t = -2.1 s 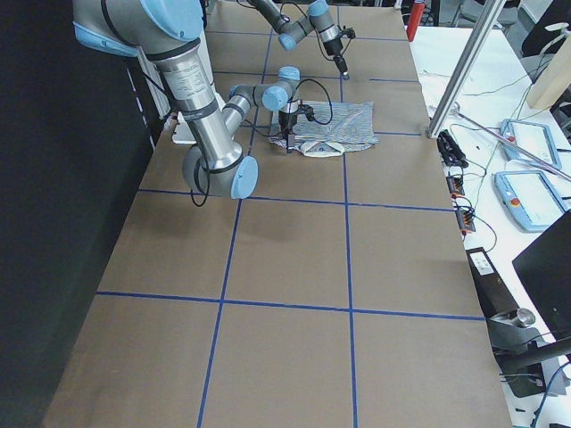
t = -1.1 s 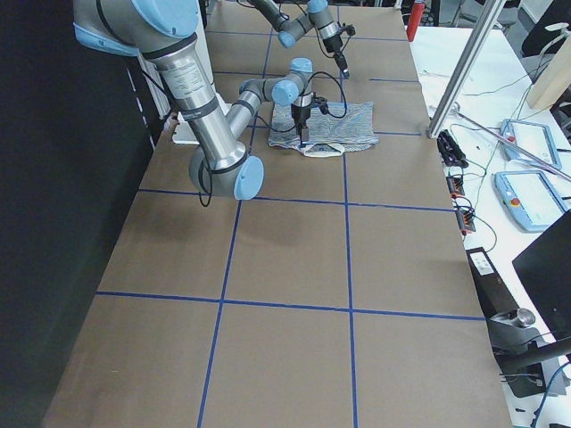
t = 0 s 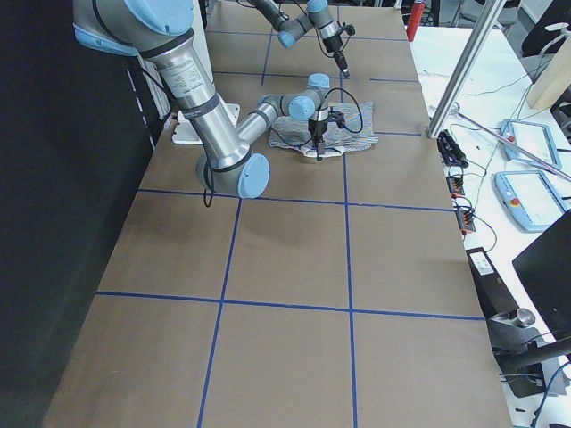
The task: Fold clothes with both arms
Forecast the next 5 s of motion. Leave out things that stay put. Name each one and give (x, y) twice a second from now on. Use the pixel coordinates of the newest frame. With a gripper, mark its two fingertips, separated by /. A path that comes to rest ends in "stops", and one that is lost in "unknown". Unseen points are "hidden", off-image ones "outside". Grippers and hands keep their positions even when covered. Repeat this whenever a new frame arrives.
robot's left gripper: (346, 77)/(348, 78) (346, 77)/(348, 78) (346, 77)/(348, 78) (346, 77)/(348, 78) (346, 77)/(348, 78) (346, 76)/(348, 78) (346, 76)/(348, 77) (346, 76)/(347, 77) (317, 81)/(321, 82) (289, 95)/(293, 97) (281, 97)/(285, 100)
robot's right gripper: (314, 147)/(319, 159) (317, 146)/(322, 158) (300, 133)/(296, 145) (286, 130)/(275, 141) (284, 135)/(273, 145) (283, 139)/(274, 147) (280, 141)/(276, 145) (279, 141)/(278, 142) (280, 137)/(279, 137) stops

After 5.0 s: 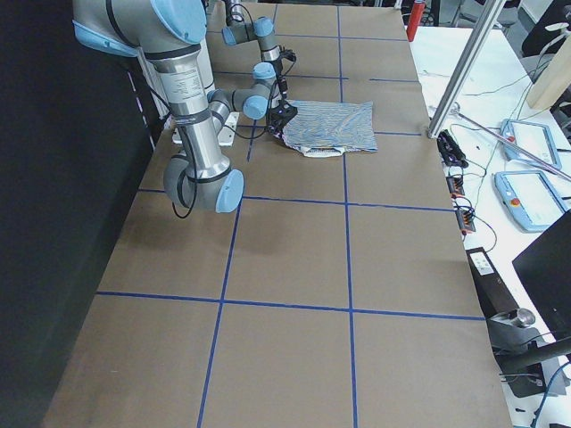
robot's left gripper: (281, 97)/(285, 100) (277, 99)/(281, 102) (276, 100)/(279, 103) (276, 100)/(279, 103) (276, 102)/(277, 103) (274, 97)/(274, 97) (268, 78)/(268, 78) (297, 76)/(297, 76) (315, 82)/(315, 82) (349, 93)/(350, 93) (355, 87)/(358, 89)
robot's right gripper: (282, 137)/(281, 137) (282, 136)/(281, 137) (281, 136)/(281, 136) (282, 136)/(281, 136) (282, 136)/(281, 136) (280, 133)/(279, 133) (278, 121)/(277, 122) (316, 116)/(315, 117) (333, 122)/(332, 123) (354, 131)/(353, 132) (374, 123)/(363, 133)

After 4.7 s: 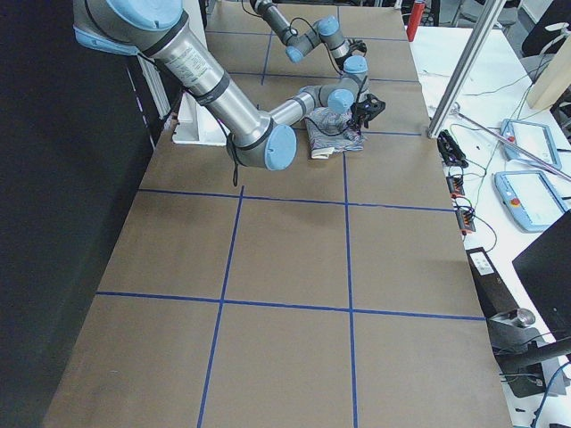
robot's left gripper: (357, 90)/(359, 92) (350, 91)/(352, 92) (336, 109)/(336, 109) (339, 119)/(339, 119) (358, 111)/(358, 112) (370, 97)/(370, 97) (368, 67)/(368, 67) (371, 25)/(371, 25) outside outside outside/(329, 5)
robot's right gripper: (365, 129)/(359, 134) (375, 120)/(361, 133) (372, 122)/(358, 136) (371, 122)/(358, 136) (370, 123)/(357, 137) (372, 127)/(359, 142) (377, 164)/(370, 182) (382, 215)/(383, 239) (375, 256)/(379, 286) (363, 272)/(367, 304) (360, 272)/(365, 303)

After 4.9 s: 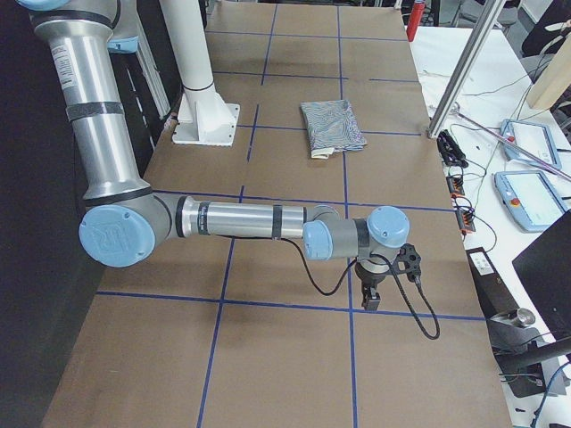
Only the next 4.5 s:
robot's left gripper: outside/(332, 3) (327, 1)/(326, 8) (325, 0)/(322, 8) outside/(325, 6) outside/(325, 6) outside/(327, 3) outside outside outside outside
robot's right gripper: (360, 273)/(365, 304) (358, 269)/(364, 299) (358, 267)/(364, 297) (359, 263)/(365, 293) (359, 258)/(366, 288) stops

